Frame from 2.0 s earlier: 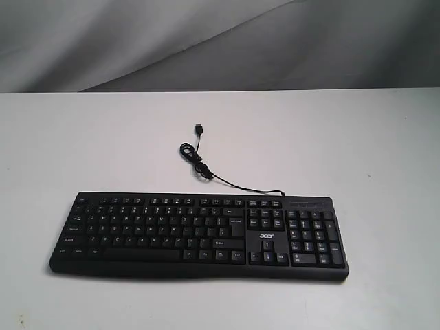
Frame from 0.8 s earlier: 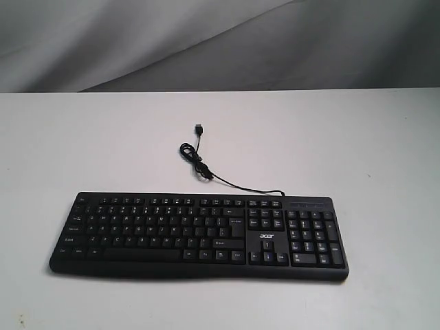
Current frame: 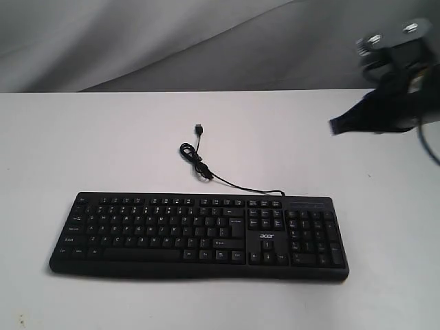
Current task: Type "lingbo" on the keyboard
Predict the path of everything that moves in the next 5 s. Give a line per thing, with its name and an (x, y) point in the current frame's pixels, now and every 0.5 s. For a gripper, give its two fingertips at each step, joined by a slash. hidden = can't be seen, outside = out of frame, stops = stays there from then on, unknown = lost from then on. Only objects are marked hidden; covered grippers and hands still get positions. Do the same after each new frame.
robot's right gripper: (357, 122)/(357, 122) (172, 194)/(172, 194) (166, 218)/(166, 218) (178, 227)/(178, 227) (180, 226)/(180, 226) (182, 228)/(182, 228) (169, 213)/(169, 213) (169, 213)/(169, 213) (168, 216)/(168, 216) (148, 227)/(148, 227) (147, 235)/(147, 235)

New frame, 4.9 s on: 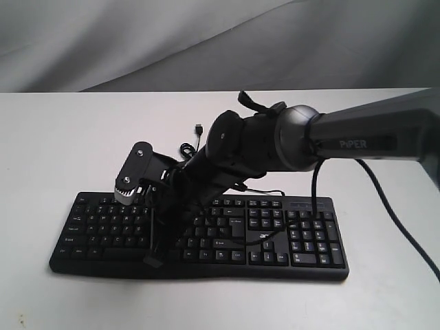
robot's right gripper: (146, 231)/(146, 231) (149, 241)/(149, 241) (135, 230)/(135, 230) (135, 229)/(135, 229) (131, 231)/(131, 231) (134, 236)/(134, 236) (137, 240)/(137, 240) (155, 207)/(155, 207) (179, 218)/(179, 218) (178, 216)/(178, 216) (181, 220)/(181, 220)

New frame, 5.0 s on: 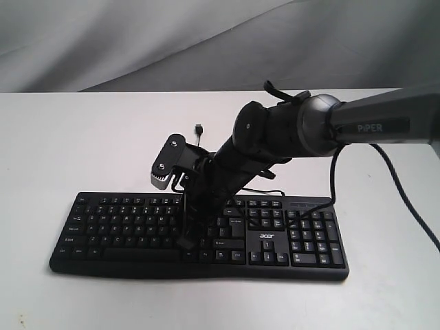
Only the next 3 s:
robot's right gripper: (181, 220)/(181, 220) (174, 188)/(174, 188) (223, 53)/(223, 53) outside outside outside outside

